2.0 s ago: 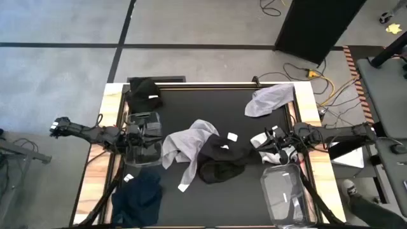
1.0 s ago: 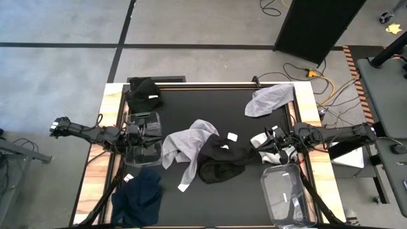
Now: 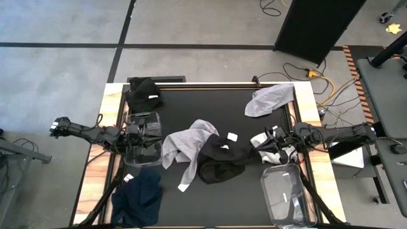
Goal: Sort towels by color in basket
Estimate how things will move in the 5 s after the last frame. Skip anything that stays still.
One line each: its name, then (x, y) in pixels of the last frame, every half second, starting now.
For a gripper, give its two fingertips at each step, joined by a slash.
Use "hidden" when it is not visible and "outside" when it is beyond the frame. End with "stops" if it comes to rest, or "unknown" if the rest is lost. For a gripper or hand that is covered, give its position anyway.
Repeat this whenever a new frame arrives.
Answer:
black towel: (224, 159) (224, 159) (224, 159) (224, 159) (224, 159) (225, 164) (230, 174) (267, 182) (284, 188) (283, 191) (282, 192)
right gripper: (255, 148)/(256, 150) (257, 141)/(257, 143) (245, 145)/(245, 152) (230, 151)/(229, 164) (219, 154)/(219, 166) (225, 160)/(225, 166) (237, 168)/(238, 171) (277, 173)/(279, 176) (282, 181)/(283, 184) (272, 188)/(273, 190) (273, 189)/(275, 192)

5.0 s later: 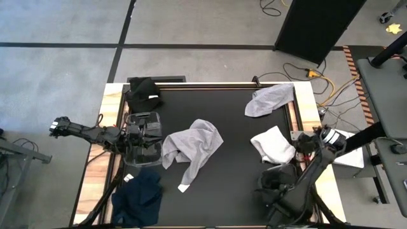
navy blue towel: (137, 200) (137, 200) (137, 200) (137, 200) (137, 200) (137, 200) (137, 200) (137, 200) (137, 201) (137, 202) (149, 201)
left gripper: (162, 137)/(162, 139) (162, 137)/(162, 139) (162, 137)/(162, 139) (162, 137)/(162, 139) (160, 133)/(160, 135) (154, 124)/(154, 126) (156, 139)/(154, 143) (152, 172)/(139, 181) (148, 188)/(137, 195) (144, 199)/(138, 202) (152, 202)/(149, 205)
right gripper: (273, 189)/(275, 192) (278, 184)/(277, 195) (278, 186)/(278, 195) (277, 187)/(278, 194) (275, 187)/(275, 194) (270, 179)/(267, 190) (256, 168)/(252, 179) (247, 159)/(243, 173) (245, 161)/(242, 176) (244, 164)/(242, 181) (242, 163)/(240, 179)

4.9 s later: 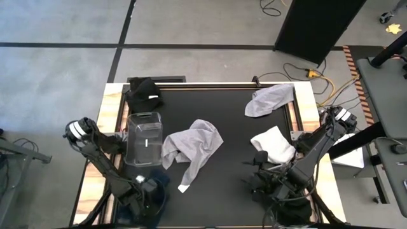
navy blue towel: (143, 201) (172, 200) (218, 177) (221, 178) (224, 178) (227, 175) (230, 172) (265, 175) (276, 181) (279, 187) (281, 191)
left gripper: (146, 202)/(143, 205) (174, 202)/(172, 204) (220, 170)/(219, 174) (228, 170)/(227, 174) (228, 168)/(227, 173) (215, 163)/(215, 172) (202, 158)/(202, 170) (200, 159)/(201, 172) stops
right gripper: (242, 163)/(240, 179) (242, 163)/(240, 179) (242, 163)/(240, 179) (237, 164)/(236, 180) (234, 166)/(235, 180) (235, 168)/(236, 177) (236, 170)/(237, 174) (269, 167)/(270, 171) (275, 173)/(276, 177) (273, 182)/(274, 185) (273, 186)/(274, 192)

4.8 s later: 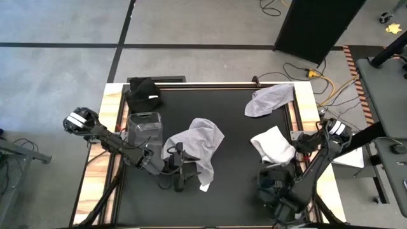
navy blue towel: (280, 190) (281, 192) (282, 194) (281, 196) (281, 200) stops
black towel: (143, 95) (143, 95) (143, 95) (143, 95) (143, 95) (143, 95) (143, 95) (143, 95) (145, 96) (147, 97) (159, 99)
left gripper: (200, 159)/(201, 173) (199, 159)/(199, 173) (198, 158)/(196, 172) (198, 157)/(196, 171) (194, 147)/(193, 160) (183, 127)/(183, 140) (173, 107)/(171, 119) (158, 92)/(152, 101) (151, 88)/(144, 94) (151, 89)/(147, 93) (161, 93)/(158, 95)
right gripper: (272, 187)/(273, 190) (275, 185)/(275, 194) (278, 184)/(277, 195) (278, 187)/(278, 196) (278, 190)/(279, 196) (278, 188)/(279, 194) (277, 188)/(278, 194) (272, 188)/(272, 195) (267, 185)/(267, 196) (264, 183)/(263, 196) (259, 178)/(258, 194)

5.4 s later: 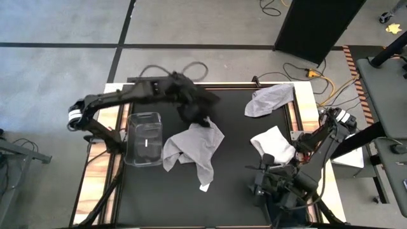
black towel: (196, 107) (224, 139) (228, 150) (228, 155) (228, 157) (229, 158) (229, 158) (238, 178) (290, 202) (299, 176) (304, 171)
left gripper: (198, 102)/(197, 104) (226, 130)/(225, 132) (229, 148)/(226, 153) (221, 157)/(217, 167) (204, 161)/(201, 175) (200, 160)/(197, 173) (197, 159)/(193, 172) (191, 149)/(192, 161) (190, 148)/(191, 160) (190, 146)/(193, 156) (189, 139)/(193, 147)
right gripper: (245, 167)/(247, 185) (254, 157)/(249, 171) (249, 155)/(245, 169) (234, 150)/(231, 165) (227, 152)/(225, 166) (230, 155)/(230, 164) (234, 158)/(234, 162) (251, 169)/(252, 171) (301, 178)/(303, 180) (318, 153)/(320, 155) (324, 149)/(325, 150)

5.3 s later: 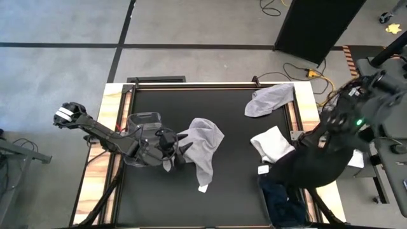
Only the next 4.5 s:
black towel: (308, 167) (297, 181) (285, 188) (283, 192) (285, 194) (285, 196) stops
left gripper: (188, 134)/(193, 142) (189, 136)/(194, 145) (189, 140)/(194, 149) (189, 141)/(194, 150) (190, 143)/(194, 152) (195, 151)/(198, 161) (201, 158)/(203, 169) stops
right gripper: (327, 146)/(329, 148) (304, 173)/(306, 175) (282, 187)/(284, 189) (276, 189)/(277, 195) (281, 186)/(280, 196) (279, 189)/(279, 198) (278, 193)/(279, 200) (281, 191)/(282, 196) stops

